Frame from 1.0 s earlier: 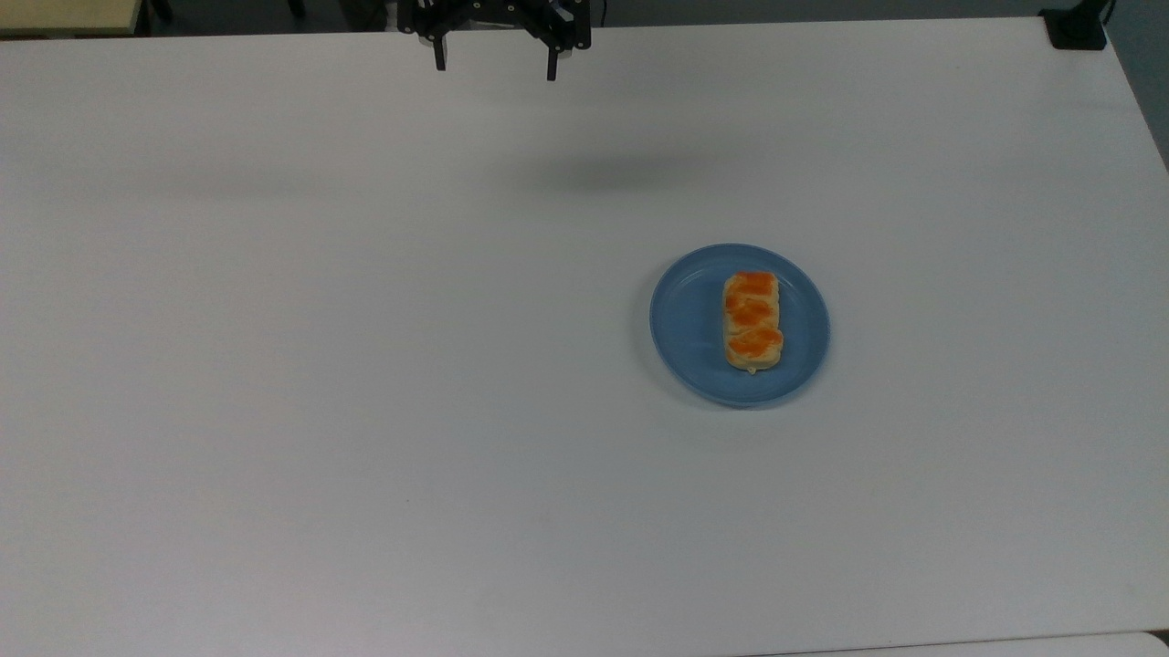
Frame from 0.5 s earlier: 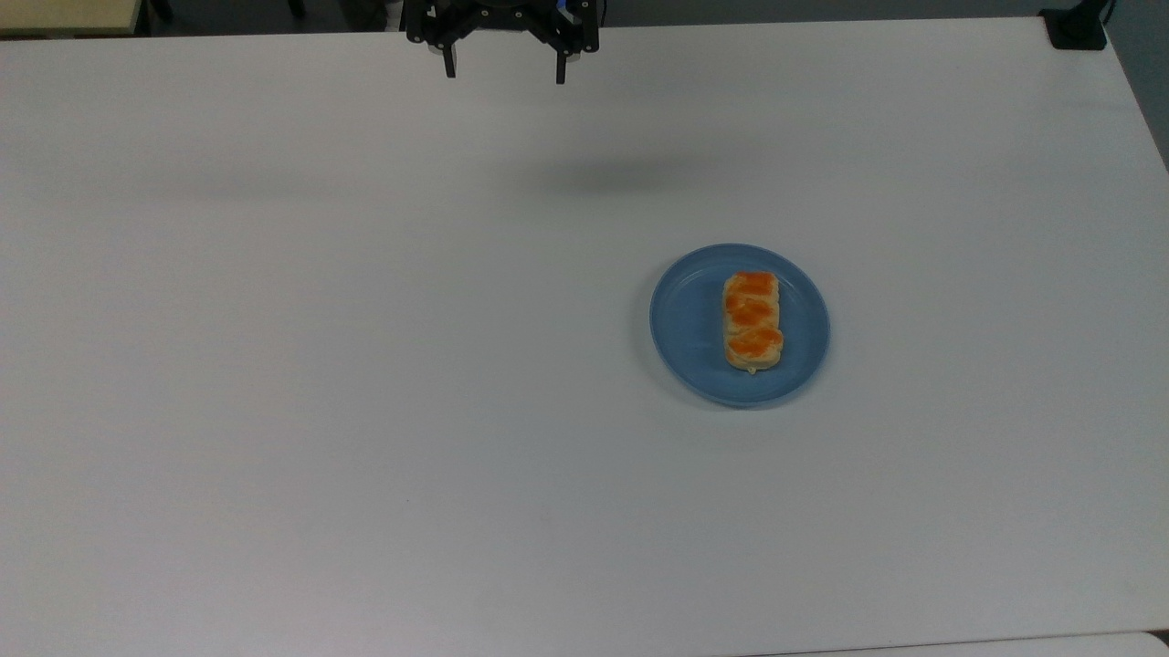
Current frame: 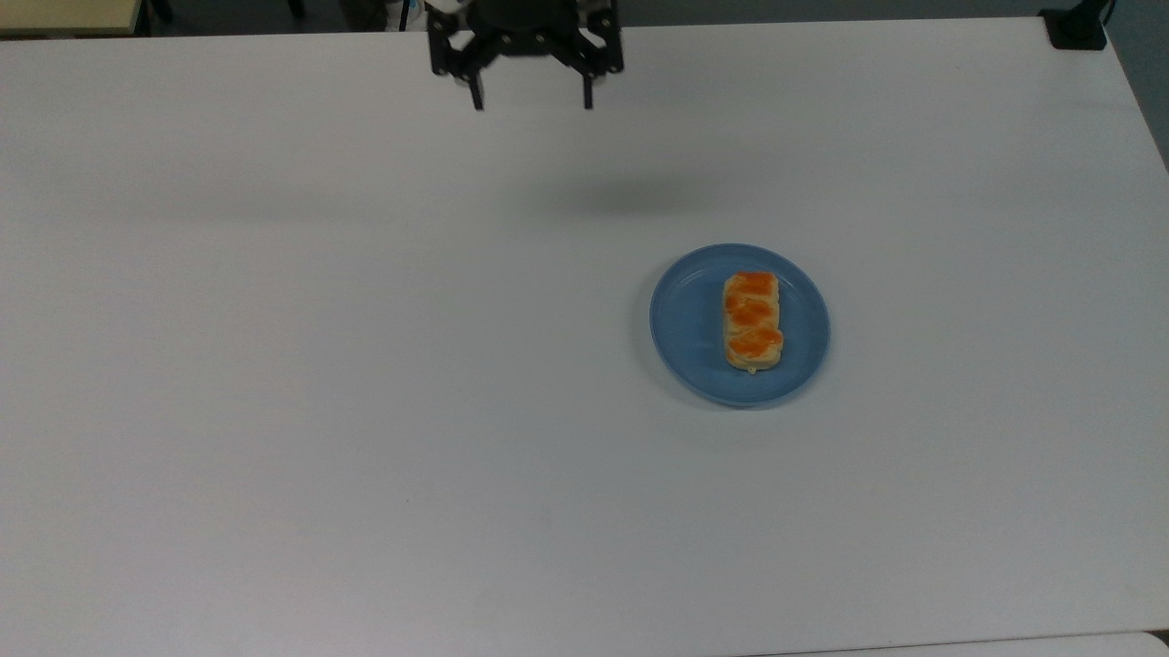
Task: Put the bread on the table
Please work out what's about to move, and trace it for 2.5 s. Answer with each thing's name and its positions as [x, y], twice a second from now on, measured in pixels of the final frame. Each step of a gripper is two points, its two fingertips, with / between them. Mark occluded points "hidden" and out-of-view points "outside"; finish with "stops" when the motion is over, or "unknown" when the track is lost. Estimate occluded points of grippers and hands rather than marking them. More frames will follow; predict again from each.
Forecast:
golden bread roll: [753, 321] [753, 321] [752, 323] [748, 333] [722, 302] [583, 210]
black robot gripper: [479, 110]/[588, 108] [626, 223]/[724, 216] [698, 295]/[777, 294] [726, 317]/[763, 315] [707, 283]/[729, 280] [566, 191]/[586, 189]

